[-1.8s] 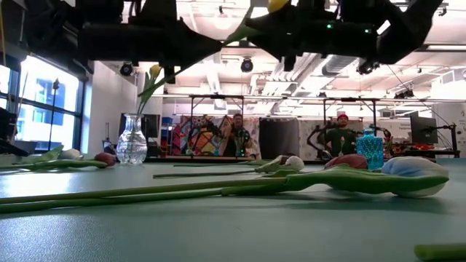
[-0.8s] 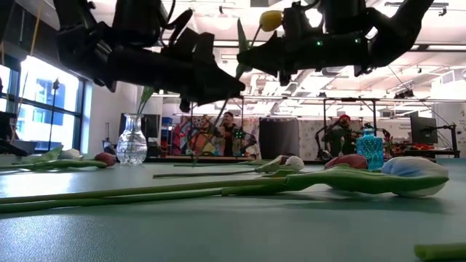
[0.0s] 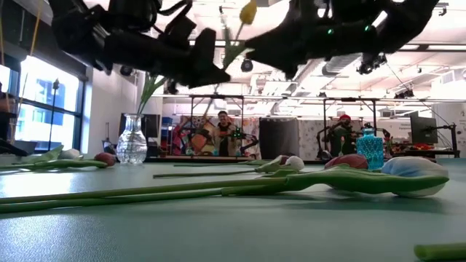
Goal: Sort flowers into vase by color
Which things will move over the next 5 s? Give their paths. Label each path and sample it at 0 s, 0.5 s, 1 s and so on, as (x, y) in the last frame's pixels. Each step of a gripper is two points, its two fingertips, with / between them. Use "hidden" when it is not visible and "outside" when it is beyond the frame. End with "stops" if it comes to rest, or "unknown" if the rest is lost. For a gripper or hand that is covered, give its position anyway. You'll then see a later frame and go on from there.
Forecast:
yellow tulip: (226, 67) (171, 28) (148, 32) (133, 42) (135, 61) (140, 79) (142, 92) stops
robot's left gripper: (230, 78)/(230, 78) (181, 37)/(181, 37) (147, 38)/(147, 38) (139, 49)/(139, 49) (142, 69)/(142, 69) (146, 79)/(148, 78) (138, 82)/(148, 76) (137, 63)/(144, 61) (144, 67)/(148, 65) (155, 81)/(154, 75) (189, 104)/(189, 101)
robot's right gripper: (246, 47)/(247, 57) (249, 86)/(253, 96) (244, 101)/(250, 109) (243, 98)/(248, 105) (243, 98)/(248, 105) (246, 106)/(251, 112) (259, 126)/(266, 130) (316, 148)/(321, 147) (334, 157)/(340, 156) (321, 151)/(327, 154) (317, 149)/(323, 151)

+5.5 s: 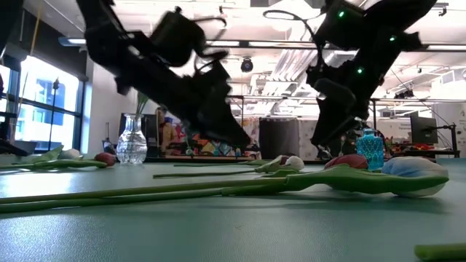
white tulip: (246, 170) (246, 170) (249, 169) (246, 144) (239, 102) (241, 77) (251, 66) (271, 61) (291, 56) (339, 43) (368, 48)
robot's left gripper: (243, 145)/(250, 143) (251, 172)/(258, 171) (246, 186)/(246, 186) (243, 154)/(243, 154) (237, 98)/(237, 98) (254, 67)/(254, 67) (262, 52)/(262, 52) (263, 51)/(263, 51) (254, 95)/(258, 91) (246, 116)/(250, 114) (248, 109)/(252, 108)
robot's right gripper: (314, 144)/(322, 145) (314, 144)/(320, 143) (301, 136)/(310, 135) (307, 98)/(319, 96) (289, 104)/(299, 111) (278, 55)/(281, 69) (256, 49)/(259, 62) (257, 46)/(259, 53) (276, 62)/(276, 62) (341, 52)/(341, 52) (363, 56)/(363, 56)

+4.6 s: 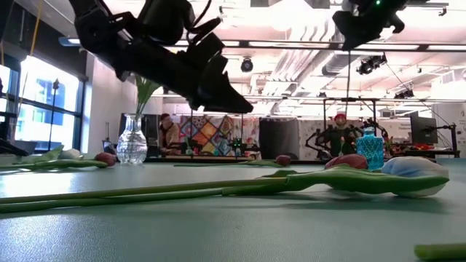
white tulip: (350, 40) (367, 49) (367, 57) (365, 74) (354, 92) (349, 99) stops
robot's left gripper: (249, 111)/(252, 109) (248, 110)/(252, 108) (247, 111)/(251, 109) (246, 114)/(250, 112) (245, 114)/(250, 112) (236, 108)/(241, 106) (158, 114)/(163, 112) (75, 137)/(83, 139) (30, 159)/(39, 162) (41, 150)/(50, 154) (7, 164)/(13, 170)
robot's right gripper: (346, 49)/(346, 49) (364, 57)/(364, 57) (362, 59)/(362, 59) (362, 72)/(363, 72) (354, 78)/(362, 77) (345, 54)/(358, 57) (316, 54)/(324, 65) (311, 89)/(314, 102) (308, 108)/(311, 118) (298, 103)/(302, 112) (288, 85)/(292, 98)

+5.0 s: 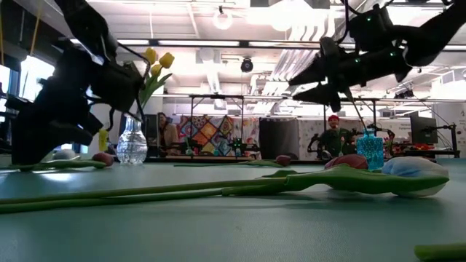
white tulip: (39, 160) (52, 160) (115, 110) (177, 60) (229, 32) (258, 35) (270, 35) (269, 35) (269, 36) (284, 41) (321, 44)
red tulip: (63, 164) (70, 165) stops
robot's left gripper: (7, 164)/(13, 170) (22, 173)/(22, 173) (72, 133)/(72, 133) (184, 41)/(184, 41) (235, 29)/(235, 29) (264, 15)/(264, 15) (271, 15)/(271, 15) (271, 17)/(271, 16) (271, 15)/(271, 15) (268, 26)/(270, 20) (238, 45)/(241, 38)
robot's right gripper: (288, 85)/(292, 98) (281, 70)/(285, 85) (277, 33)/(281, 54) outside/(269, 21) (266, 4)/(267, 28) outside/(265, 16) outside/(262, 18) outside/(257, 10) (259, 2)/(258, 14) (259, 13)/(259, 13) (322, 36)/(322, 36)

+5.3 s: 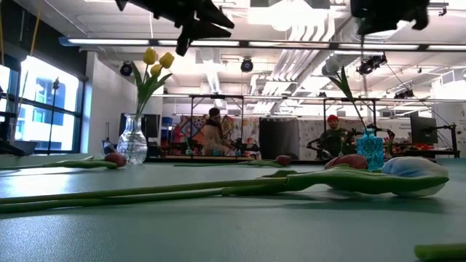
white tulip: (363, 44) (372, 58) (364, 61) (362, 71) (359, 85) (355, 98) (350, 102) stops
robot's left gripper: (232, 35)/(234, 29) (229, 41)/(232, 36) (229, 42)/(232, 36) (227, 45)/(230, 40) (218, 62)/(221, 56) (219, 60)/(221, 54) (221, 49)/(222, 43) (231, 49)/(231, 42) (263, 49)/(265, 39) (262, 45)/(265, 34) (261, 40)/(264, 29)
robot's right gripper: (360, 32)/(360, 32) (371, 49)/(371, 49) (362, 51)/(362, 51) (364, 64)/(364, 64) (356, 63)/(364, 65) (359, 35)/(367, 41) (341, 9)/(343, 21) (360, 49)/(366, 64) outside outside outside

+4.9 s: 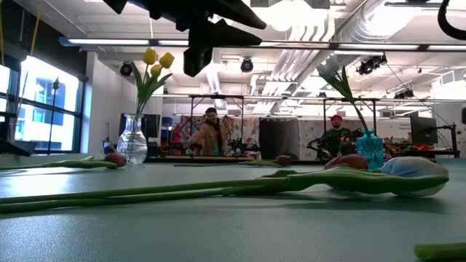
blue tulip: (441, 252) (430, 224) (413, 146) (366, 62) (308, 46) (301, 44) (292, 36) (266, 23) hidden hidden hidden
robot's left gripper: (261, 40)/(264, 29) (260, 43)/(263, 32) (265, 38)/(268, 27) (271, 17)/outside (261, 38)/(265, 9) (262, 27)/(263, 25) (263, 57)/(263, 57) (271, 11)/(271, 11) outside outside outside
robot's right gripper: outside outside outside (379, 77)/(379, 77) (317, 51)/(316, 51) (309, 52)/(309, 53) (295, 25)/(298, 31) outside outside outside outside

